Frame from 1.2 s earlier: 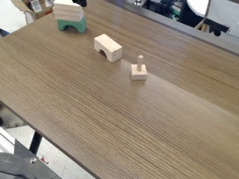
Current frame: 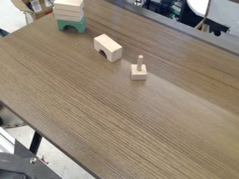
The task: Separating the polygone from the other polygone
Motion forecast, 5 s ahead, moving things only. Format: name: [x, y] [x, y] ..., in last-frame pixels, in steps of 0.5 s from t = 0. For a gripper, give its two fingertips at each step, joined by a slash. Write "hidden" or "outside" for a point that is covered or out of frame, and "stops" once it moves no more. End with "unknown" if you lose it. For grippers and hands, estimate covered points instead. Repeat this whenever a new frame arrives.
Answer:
black robot gripper: outside outside outside outside outside [57, 2]/[62, 0] [57, 3]/[62, 0] [56, 5]/[61, 0] [56, 7]/[60, 0] outside outside

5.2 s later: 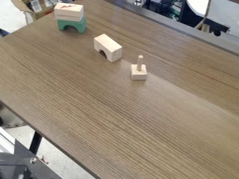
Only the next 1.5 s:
flat rectangular wooden block: hidden [47, 24] [38, 35] [39, 49]
black robot gripper: outside [30, 24]/[37, 13] [22, 36]/[30, 25] [21, 49]/[31, 39]

